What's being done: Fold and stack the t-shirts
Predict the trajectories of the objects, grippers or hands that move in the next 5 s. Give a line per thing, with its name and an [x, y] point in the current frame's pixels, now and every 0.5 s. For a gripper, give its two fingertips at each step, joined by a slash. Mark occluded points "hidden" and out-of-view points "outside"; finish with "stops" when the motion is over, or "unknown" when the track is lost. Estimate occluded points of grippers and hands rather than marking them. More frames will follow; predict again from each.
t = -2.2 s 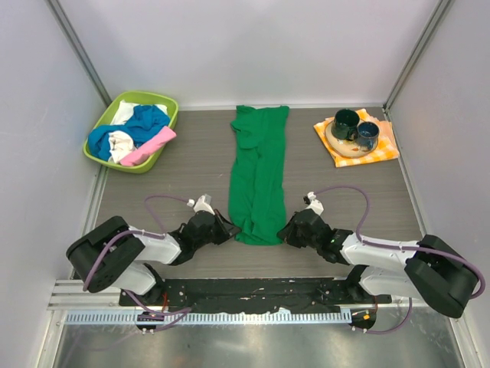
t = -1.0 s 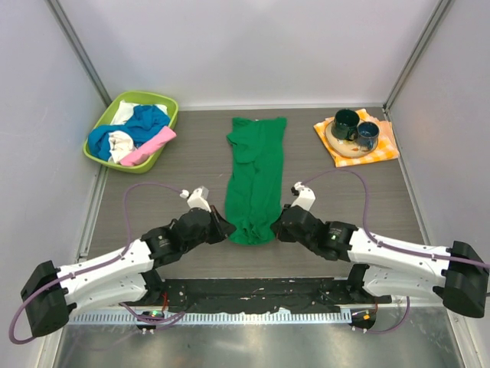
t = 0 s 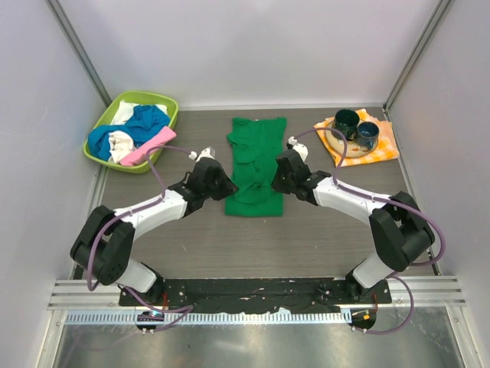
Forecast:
robot's left gripper: [236, 188]/[236, 188] [238, 172]/[238, 172] [221, 164]/[238, 150] [227, 176]/[244, 165] [244, 190]/[254, 180] [245, 198]/[253, 189] [246, 197]/[253, 189] [247, 197]/[253, 189] [246, 197]/[253, 189] [246, 198]/[253, 189] [241, 172]/[253, 164]
robot's right gripper: [274, 183]/[275, 184] [278, 174]/[278, 174] [268, 155]/[290, 162] [261, 157]/[286, 161] [265, 165]/[290, 167] [253, 174]/[276, 177] [240, 175]/[260, 182] [236, 178]/[256, 186] [234, 166]/[255, 172] [239, 140]/[261, 145] [274, 133]/[300, 137]

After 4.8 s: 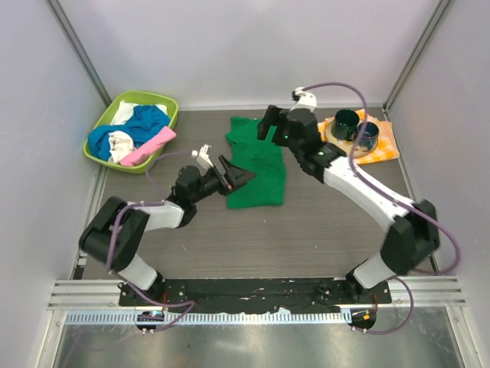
green t-shirt: [256, 162] [256, 162] [256, 162] [256, 162] [256, 162] [256, 162] [256, 172] [255, 197] [254, 193] [256, 182] [256, 178]
robot's left gripper: [246, 182]/[255, 174] [219, 196]/[238, 186] [217, 217]/[235, 208] [226, 208]/[243, 198] [230, 206]/[245, 196] [237, 201]/[242, 197] [238, 204]/[238, 203] [232, 240]/[232, 239] [229, 221]/[229, 221] [235, 185]/[235, 185] [237, 176]/[237, 176]
robot's right gripper: [261, 126]/[286, 130] [285, 183]/[311, 186] [283, 204]/[306, 210] [276, 198]/[294, 208] [268, 191]/[281, 202] [272, 197]/[277, 202] [274, 204]/[275, 204] [274, 241]/[274, 241] [271, 223]/[272, 223] [280, 181]/[281, 181] [275, 178]/[276, 178]

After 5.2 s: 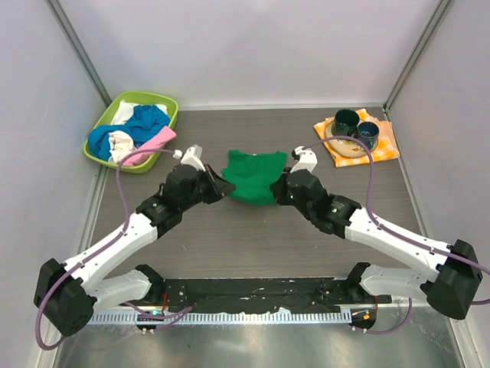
green t-shirt: [254, 177] [255, 188] [260, 183] [259, 170] [258, 157] [261, 150] [261, 150] [260, 163] [257, 201] [257, 211] [258, 212]
robot's left gripper: [234, 187]/[234, 187] [237, 215]/[237, 215] [249, 187]/[250, 186] [238, 166]/[238, 166] [243, 142]/[247, 139] [229, 136]/[244, 123] [218, 164]/[233, 150] [212, 183]/[227, 169] [205, 193]/[221, 181] [204, 196]/[220, 184] [235, 197]/[244, 193]
robot's right gripper: [273, 186]/[273, 186] [276, 209]/[277, 209] [278, 184]/[279, 184] [271, 161]/[271, 161] [275, 145]/[276, 146] [269, 130]/[291, 137] [241, 131]/[262, 135] [241, 151]/[260, 155] [234, 207]/[255, 205] [243, 194]/[269, 189] [273, 187]/[295, 186]

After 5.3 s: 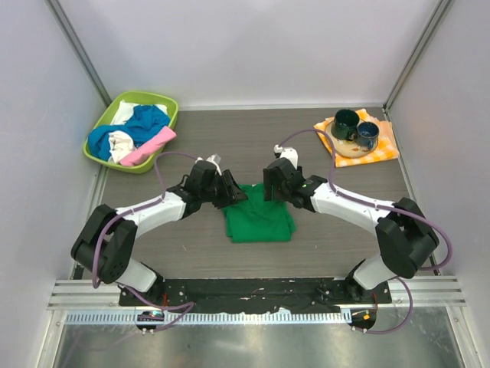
green t-shirt: [259, 212] [259, 212] [262, 208] [265, 204] [269, 201] stops
robot's left gripper: [238, 201]/[247, 197] [241, 196]/[246, 194] [244, 179]/[244, 179] [239, 178]/[239, 178] [227, 194]/[246, 186] [222, 225]/[242, 217] [217, 228]/[237, 220] [216, 229]/[236, 220] [215, 231]/[236, 222] [214, 231]/[235, 223] [224, 224]/[243, 215]
robot's right gripper: [268, 192]/[288, 191] [272, 193]/[278, 192] [281, 188]/[281, 188] [274, 178]/[298, 179] [266, 165]/[293, 166] [250, 206]/[275, 204] [254, 220]/[279, 209] [251, 227]/[274, 214] [248, 228]/[269, 215] [252, 221]/[259, 217] [260, 222]/[261, 222]

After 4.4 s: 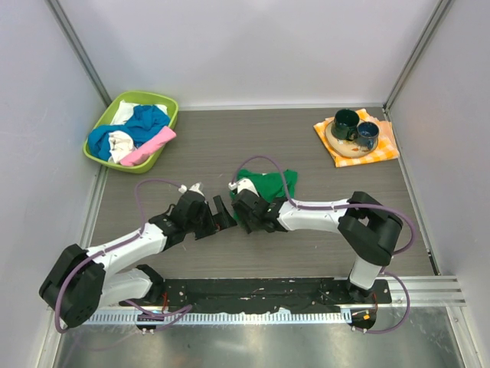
green t-shirt: [265, 199] [265, 199] [273, 205] [273, 207] [273, 207] [274, 209] [273, 209] [274, 209] [274, 210] [275, 211] [276, 215]
robot's left gripper: [214, 231]/[235, 222] [219, 228]/[239, 220] [239, 214]/[255, 203] [245, 215]/[254, 201] [241, 212]/[248, 199] [248, 200]/[257, 187] [245, 203]/[262, 192] [238, 216]/[258, 206] [241, 224]/[258, 213] [252, 222]/[265, 209] [259, 217]/[259, 216]
robot's right gripper: [249, 223]/[260, 217] [257, 220]/[258, 219] [265, 222]/[266, 221] [267, 224]/[268, 223] [266, 225]/[268, 224] [266, 227]/[268, 226] stops

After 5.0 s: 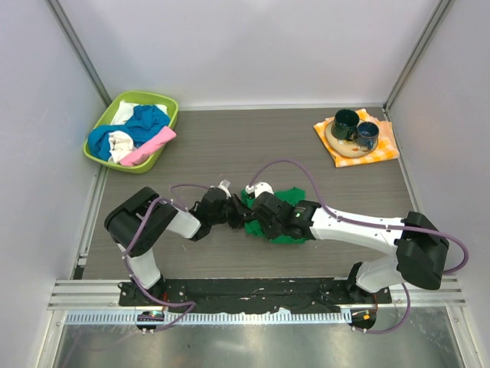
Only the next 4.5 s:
green t-shirt: [276, 215] [266, 200] [256, 163] [248, 145] [234, 138] [221, 131] [214, 128] stops
robot's left gripper: [259, 217]/[259, 216] [252, 196]/[254, 195] [244, 157]/[246, 155] [228, 136]/[229, 134] [202, 121]/[203, 119] [201, 121]/[211, 106] [179, 133]/[195, 118] [159, 122]/[180, 108] [130, 140]/[154, 127] [135, 168]/[159, 151]
robot's right gripper: [265, 230]/[266, 229] [258, 230]/[282, 217] [265, 228]/[290, 217] [260, 229]/[285, 217] [255, 231]/[279, 219] [252, 232]/[276, 220] [251, 230]/[274, 218] [251, 222]/[276, 211] [226, 194]/[252, 186] [243, 162]/[271, 160]

